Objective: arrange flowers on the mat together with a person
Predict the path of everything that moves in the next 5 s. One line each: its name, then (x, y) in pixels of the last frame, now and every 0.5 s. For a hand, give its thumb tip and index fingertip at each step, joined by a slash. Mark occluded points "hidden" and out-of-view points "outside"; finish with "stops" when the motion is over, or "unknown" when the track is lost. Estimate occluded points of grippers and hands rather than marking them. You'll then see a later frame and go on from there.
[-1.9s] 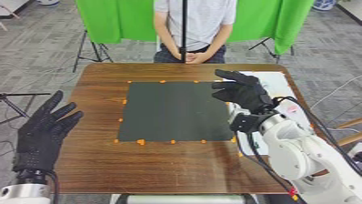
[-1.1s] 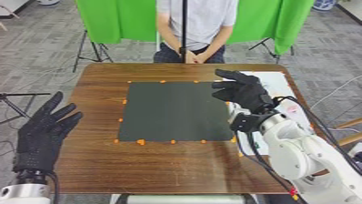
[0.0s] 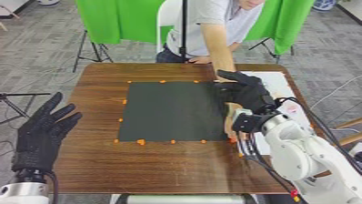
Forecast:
green leafy sprig: (245, 139) (152, 128) (145, 126) stops
right robot hand: (239, 73)/(218, 73) (239, 73)/(218, 73) (239, 73)/(218, 73) (239, 73)/(218, 74) (239, 73)/(218, 74) (254, 74)/(233, 74) (269, 85)/(252, 84) (284, 104)/(274, 102) (299, 122)/(295, 119) (298, 135)/(295, 131) (295, 142)/(292, 137)
human hand on the left: (238, 134)/(235, 141) (154, 121)/(148, 122) (147, 122)/(141, 122) (148, 121)/(140, 122) (188, 104)/(181, 106) (182, 71)/(178, 75) outside outside outside outside outside

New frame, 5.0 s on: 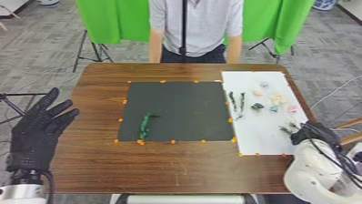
three-branched budding sprig: (294, 131) (298, 130) (288, 124) (261, 97) (193, 81) (171, 110) (170, 116) (169, 122) stops
left robot hand: (41, 112)/(56, 89) (41, 112)/(56, 89) (41, 112)/(56, 89) (40, 111)/(54, 88) (42, 108)/(58, 84) (47, 101)/(62, 79) (52, 100)/(68, 77) (58, 98)/(74, 76) (58, 100)/(74, 78) (56, 103)/(72, 80) (48, 103)/(63, 80)
right robot hand: (295, 142)/(292, 137) (297, 140)/(294, 137) (295, 133)/(292, 130) (269, 107)/(265, 103) (203, 90)/(198, 86) (178, 116)/(173, 112) (175, 121)/(170, 117) (173, 127)/(168, 123) (172, 123)/(165, 118) (172, 117)/(162, 111) (183, 87)/(167, 76)

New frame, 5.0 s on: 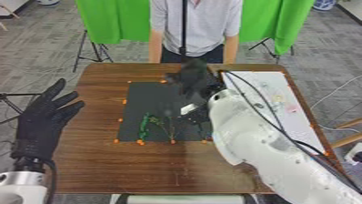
dark green forked stem: hidden (238, 104) (238, 104) (238, 104) (219, 114) (201, 125) stops
left robot hand: (48, 103)/(63, 80) (42, 108)/(57, 86) (37, 113)/(53, 90) (41, 115)/(56, 92) (40, 115)/(55, 92) (40, 115)/(55, 92) (40, 115)/(56, 92) (41, 115)/(56, 92) (42, 114)/(58, 91) stops
right robot hand: (183, 87)/(167, 76) (248, 43)/(228, 46) (257, 70)/(233, 71) (261, 71)/(235, 71) (260, 70)/(235, 70) (260, 69)/(234, 69) (260, 70)/(234, 70) (264, 75)/(243, 74) (258, 88)/(256, 82) (255, 101)/(260, 93) (253, 109)/(257, 102)
human hand on the left: outside outside (201, 58)/(205, 61) (229, 90)/(225, 96) (210, 112)/(205, 114) (201, 118)/(196, 120) (230, 53)/(229, 63) (176, 62)/(174, 66) outside outside outside

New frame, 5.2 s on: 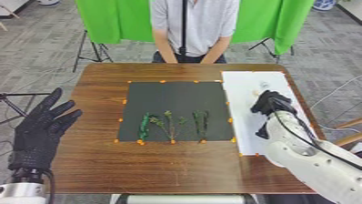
gray-blue flower: hidden hidden (238, 99) (163, 85) hidden hidden hidden hidden hidden (135, 125) (135, 125)
left robot hand: (44, 112)/(60, 89) (43, 112)/(59, 88) (28, 101)/(48, 76) (16, 79)/(37, 52) (11, 62)/(37, 33) (2, 51)/(27, 20) (8, 60)/(33, 29) (16, 58)/(42, 30) (14, 70)/(39, 42) (13, 81)/(36, 55) (13, 92)/(34, 66)
right robot hand: (253, 111)/(256, 105) (255, 112)/(255, 106) (238, 102)/(238, 96) (165, 88)/(164, 82) (123, 104)/(120, 97) (117, 104)/(114, 97) (122, 116)/(119, 110) (130, 121)/(124, 114) (132, 112)/(122, 105) (135, 103)/(119, 95) (186, 75)/(165, 67)

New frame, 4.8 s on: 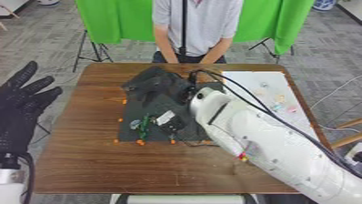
light blue flower: (274, 108) hidden hidden hidden hidden hidden (163, 104) (151, 107) stops
left robot hand: (12, 88)/(34, 62) (13, 99)/(34, 73) (20, 108)/(40, 82) (21, 107)/(40, 81) (21, 106)/(41, 81) (22, 106)/(42, 80) stops
right robot hand: (143, 101)/(123, 87) (249, 36)/(227, 36) (275, 62)/(253, 62) (275, 63)/(253, 62) (275, 63)/(253, 62) (276, 63)/(253, 63) (276, 64)/(253, 64) (276, 66)/(253, 66) (277, 70)/(256, 68) (281, 86)/(270, 76) (287, 97)/(282, 86)
human hand on the left: outside outside outside outside (271, 105)/(269, 110) (222, 102)/(218, 107) (164, 101)/(160, 104) (166, 92)/(162, 99) (194, 70)/(192, 84) outside outside

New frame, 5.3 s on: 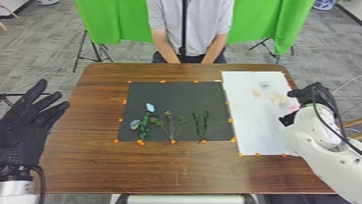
pink flower: (292, 109) (292, 109) hidden hidden (287, 95) (220, 76) (169, 85) (159, 107) (163, 111) (163, 116) (164, 120)
left robot hand: (25, 105)/(45, 80) (26, 105)/(46, 80) (27, 104)/(46, 79) (26, 104)/(46, 79) (25, 104)/(45, 78) (16, 104)/(35, 78) (14, 101)/(35, 75) (16, 98)/(38, 72) stops
right robot hand: (291, 99)/(288, 93) (291, 108)/(288, 102) (289, 111)/(287, 106) (290, 108)/(289, 103) (288, 100)/(288, 93) (223, 81)/(223, 74) (172, 89)/(171, 82) (162, 109)/(158, 102) (167, 111)/(161, 105) (168, 112)/(159, 105) (168, 112)/(157, 103)

